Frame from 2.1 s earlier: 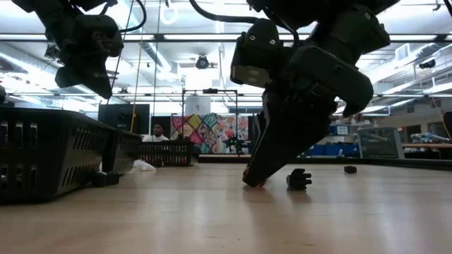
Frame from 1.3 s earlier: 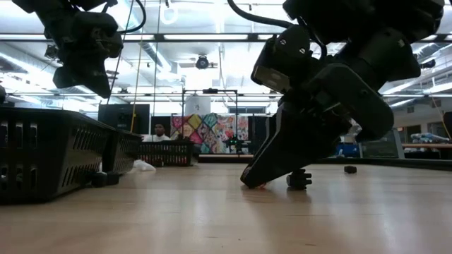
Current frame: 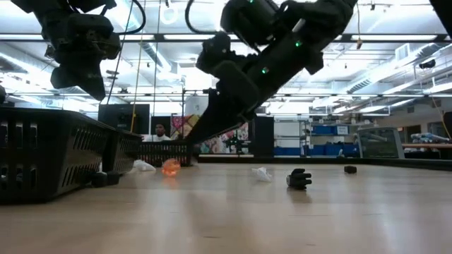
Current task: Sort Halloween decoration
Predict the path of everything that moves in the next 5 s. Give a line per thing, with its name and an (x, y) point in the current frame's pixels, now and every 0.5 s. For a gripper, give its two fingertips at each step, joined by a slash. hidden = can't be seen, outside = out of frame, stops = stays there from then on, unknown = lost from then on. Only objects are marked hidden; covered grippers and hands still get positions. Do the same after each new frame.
robot's left gripper: (102, 99)/(103, 96) (102, 99)/(103, 96) (102, 98)/(103, 96) (101, 99)/(102, 97) (100, 99)/(102, 97) (100, 100)/(101, 97) (99, 100)/(101, 98) (99, 100)/(101, 98) (106, 98)/(107, 96) (111, 96)/(113, 93) (111, 95)/(112, 93)
robot's right gripper: (188, 143)/(189, 143) (155, 133)/(158, 137) (152, 155)/(160, 159) (151, 178)/(157, 177) (155, 179)/(157, 178) (162, 170)/(165, 170) (162, 153)/(165, 153) (152, 129)/(155, 129) (176, 131)/(180, 131) (176, 134)/(180, 135) (185, 102)/(190, 105)

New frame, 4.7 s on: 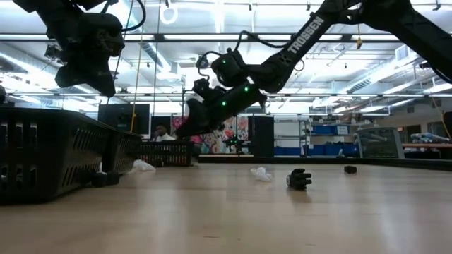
robot's left gripper: (112, 95)/(114, 93) (111, 95)/(113, 93) (125, 87)/(126, 84) stops
robot's right gripper: (175, 133)/(180, 134) (195, 79)/(199, 86) (243, 92)/(246, 100) (244, 111)/(245, 124) (257, 144)/(254, 149) (236, 182)/(235, 181) (243, 195)/(242, 192) (235, 181)/(234, 179) (210, 160)/(210, 160) (159, 116)/(162, 119) (109, 97)/(114, 101)

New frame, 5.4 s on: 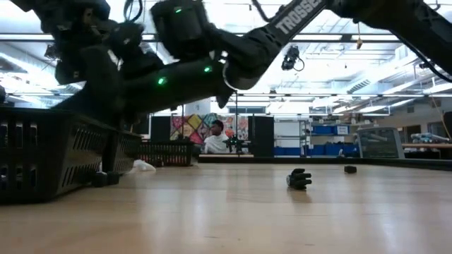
robot's left gripper: (107, 84)/(108, 81) (83, 98)/(85, 95) (105, 124)/(112, 121) (94, 148)/(104, 148) (91, 159)/(99, 161) (92, 167)/(97, 169) (90, 168)/(92, 169) (85, 165)/(86, 165) (129, 161)/(129, 161) (140, 149)/(141, 149) (106, 155)/(106, 155)
robot's right gripper: (49, 113)/(59, 117) (71, 103)/(82, 110) (182, 60)/(185, 65) (229, 68)/(230, 75) (224, 63)/(226, 69) (223, 62)/(225, 69) (221, 60)/(223, 66) (221, 59)/(223, 66) (221, 60)/(223, 66) (234, 72)/(235, 78) (227, 63)/(228, 70)

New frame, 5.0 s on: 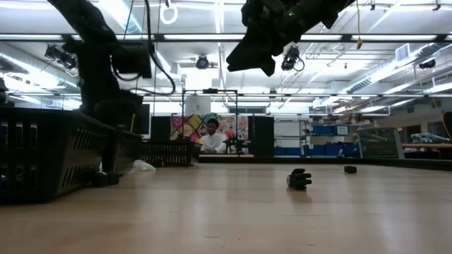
small white ghost: hidden hidden (157, 165) (158, 166) (158, 166) hidden hidden hidden (140, 106) (132, 102) hidden
robot's left gripper: (106, 155)/(106, 155) (150, 158)/(150, 158) (153, 140)/(153, 140) (133, 129)/(133, 129) (113, 114)/(113, 113) (111, 100)/(111, 100) (106, 101)/(106, 101) (103, 103)/(104, 103) (106, 106)/(106, 105) (111, 104)/(111, 103) (110, 104)/(110, 104)
robot's right gripper: (227, 63)/(228, 70) (228, 64)/(229, 71) (212, 96)/(213, 101) (165, 132)/(172, 137) (148, 155)/(155, 155) (151, 170)/(156, 169) (153, 166)/(158, 165) (150, 144)/(154, 144) (121, 92)/(122, 97) (117, 109)/(120, 113) (102, 119)/(107, 122)

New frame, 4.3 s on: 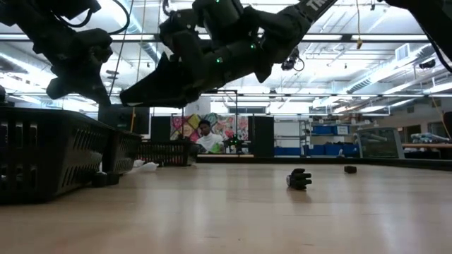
small white ghost: (148, 167) (148, 167) (148, 167) (148, 167) (148, 167) (148, 167) hidden hidden (151, 166) (146, 141) (134, 120)
robot's right gripper: (122, 97)/(124, 102) (96, 113)/(101, 116) (109, 121)/(114, 125) (155, 116)/(155, 123) (160, 141)/(157, 143) (148, 158)/(146, 155) (144, 174)/(144, 171) (145, 175)/(145, 173) (151, 168)/(151, 168) (149, 143)/(150, 142) (125, 105)/(126, 107)

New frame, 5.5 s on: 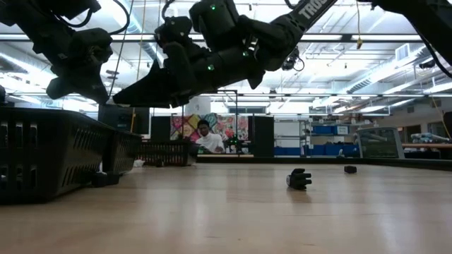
small black figurine: (105, 179) (105, 179) (105, 179) (105, 179) (105, 179) (105, 179) (103, 179) (113, 178) (144, 159) hidden hidden
robot's left gripper: (109, 104)/(109, 104) (109, 104)/(109, 104) (109, 104)/(109, 104) (108, 104)/(109, 104) (98, 107)/(98, 107) (97, 108)/(97, 108) (97, 108)/(97, 108) (96, 108)/(97, 108) (97, 108)/(97, 108) (97, 108)/(97, 108) (91, 106)/(91, 106)
robot's right gripper: (115, 99)/(118, 102) (117, 98)/(120, 102) (200, 103)/(194, 110) (159, 145)/(157, 148) (114, 169)/(125, 174) (102, 186)/(113, 181) (100, 196)/(108, 190) (110, 189)/(114, 186) (139, 163)/(139, 164) (129, 85)/(129, 92) (2, 72)/(15, 83)

